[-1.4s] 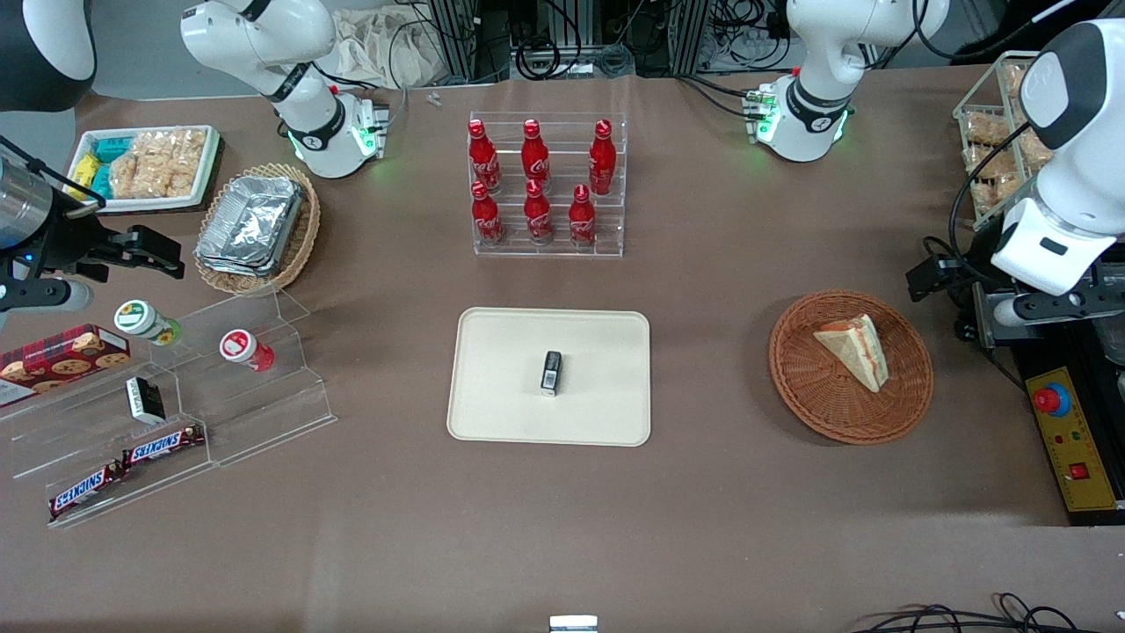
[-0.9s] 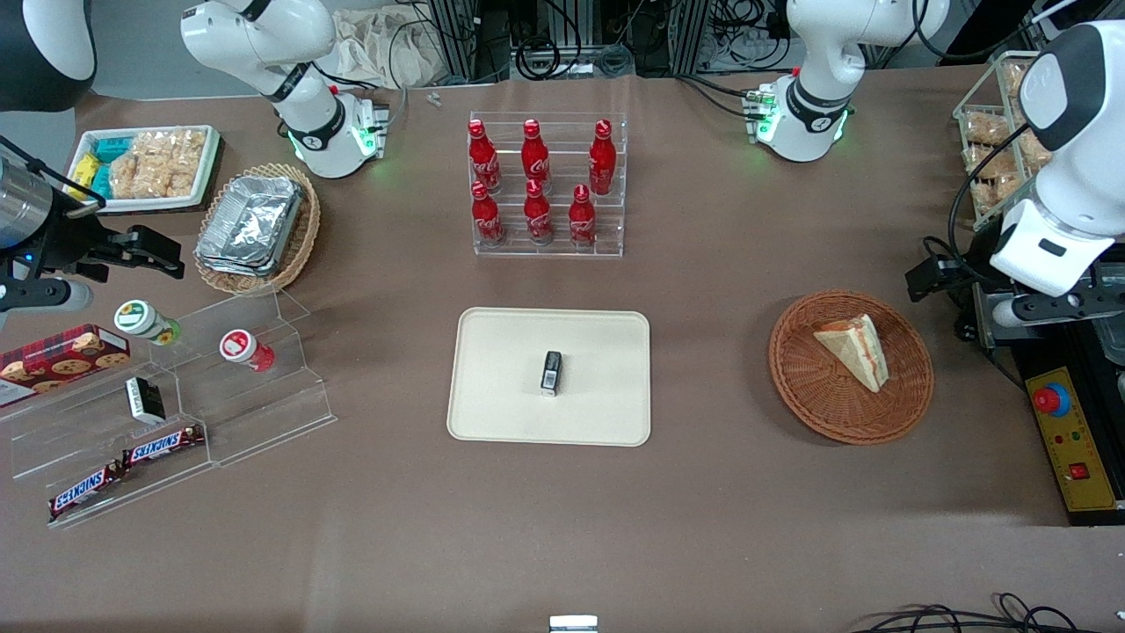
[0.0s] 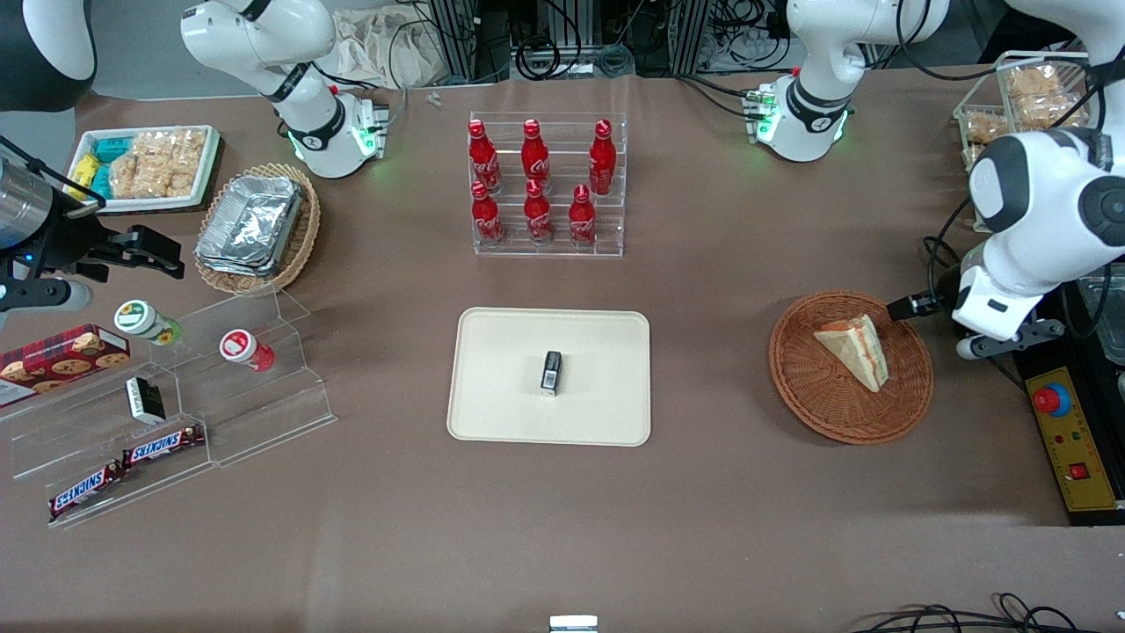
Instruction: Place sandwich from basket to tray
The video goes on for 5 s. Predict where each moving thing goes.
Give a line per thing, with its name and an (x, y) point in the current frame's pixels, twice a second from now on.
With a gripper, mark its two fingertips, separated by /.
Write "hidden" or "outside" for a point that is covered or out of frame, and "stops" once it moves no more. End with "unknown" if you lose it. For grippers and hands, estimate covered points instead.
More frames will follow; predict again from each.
wrapped triangular sandwich: (854, 348) (854, 348) (854, 348) (862, 345) (879, 337) (897, 329) (846, 319) (767, 314) (685, 347) (637, 370) hidden
gripper: (896, 324)/(947, 310) (871, 353)/(909, 328) (863, 363)/(896, 333) (851, 361)/(883, 332) (853, 354)/(866, 342) (895, 323)/(904, 316) (867, 306)/(876, 302) (772, 302)/(782, 301) (675, 331)/(684, 331) (637, 358)/(645, 359) (623, 372)/(641, 372)

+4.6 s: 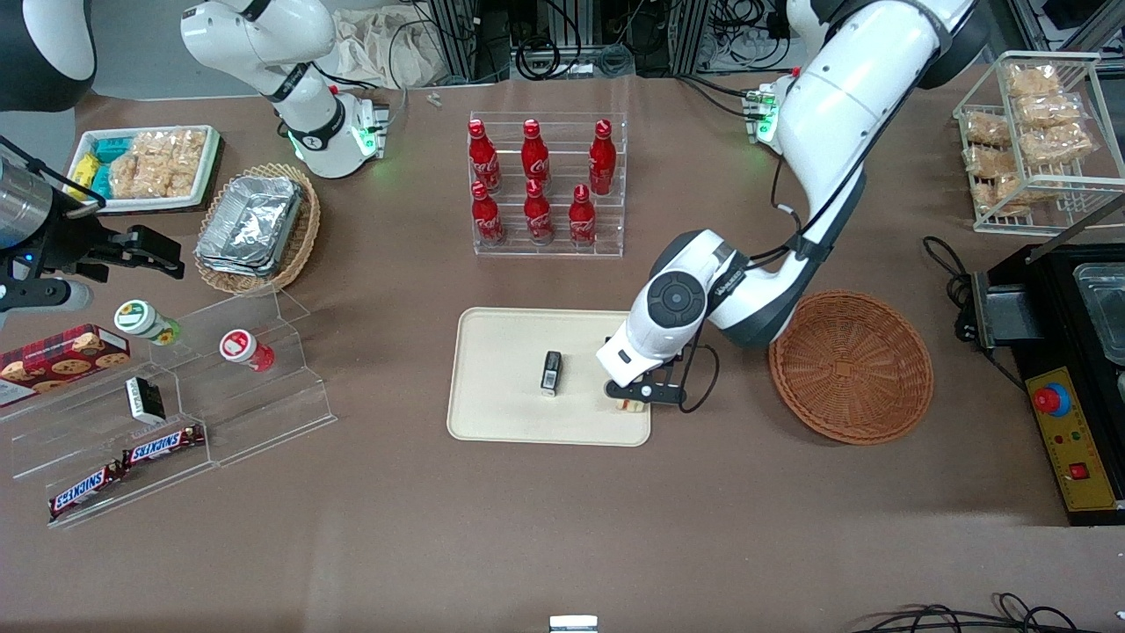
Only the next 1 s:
gripper: (632, 363)/(640, 364) (626, 374)/(654, 373) (673, 362)/(726, 356)

